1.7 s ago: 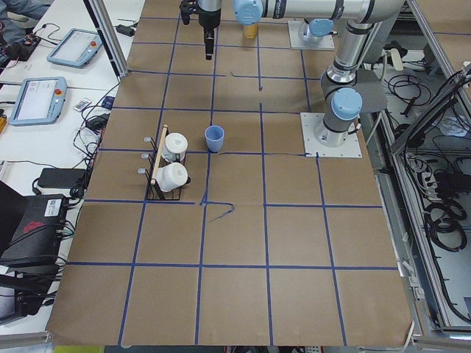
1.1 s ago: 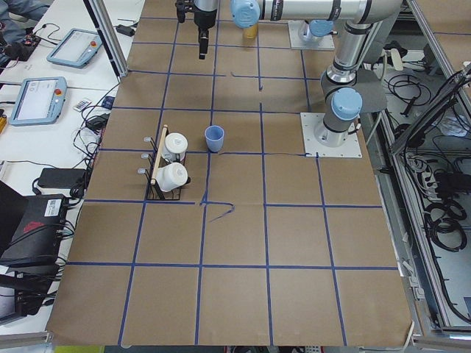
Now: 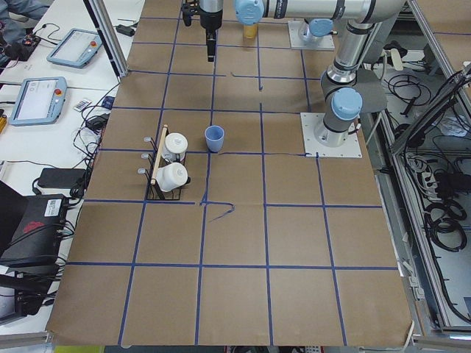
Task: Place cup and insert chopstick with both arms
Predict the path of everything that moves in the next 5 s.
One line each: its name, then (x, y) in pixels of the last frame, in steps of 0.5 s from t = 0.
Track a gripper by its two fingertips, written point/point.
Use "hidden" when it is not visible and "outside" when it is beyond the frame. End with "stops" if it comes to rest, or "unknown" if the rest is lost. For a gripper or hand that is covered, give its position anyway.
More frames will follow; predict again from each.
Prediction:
light blue cup: (214, 138) (214, 138) (214, 138) (214, 138) (214, 138) (215, 134) (216, 129) (214, 96) (213, 71) (213, 69) (213, 67)
black gripper: (210, 62)/(211, 57) (210, 104)/(210, 98) (211, 128)/(210, 121) (213, 139)/(213, 132) (216, 150)/(215, 142) (215, 147)/(214, 141) (213, 138)/(213, 135) (214, 101)/(214, 98) (215, 74)/(215, 71) (217, 72)/(217, 68) (219, 70)/(218, 65)

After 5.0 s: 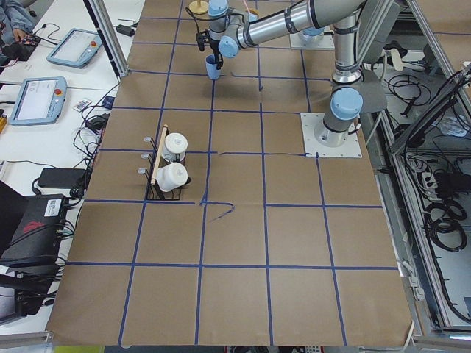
pink chopstick: (247, 10) hidden hidden (222, 16) hidden hidden hidden hidden hidden hidden hidden
black gripper: (219, 70)/(218, 65) (208, 66)/(208, 61) (205, 64)/(206, 59) (205, 62)/(206, 57) (208, 62)/(209, 58) (210, 63)/(210, 58) stops

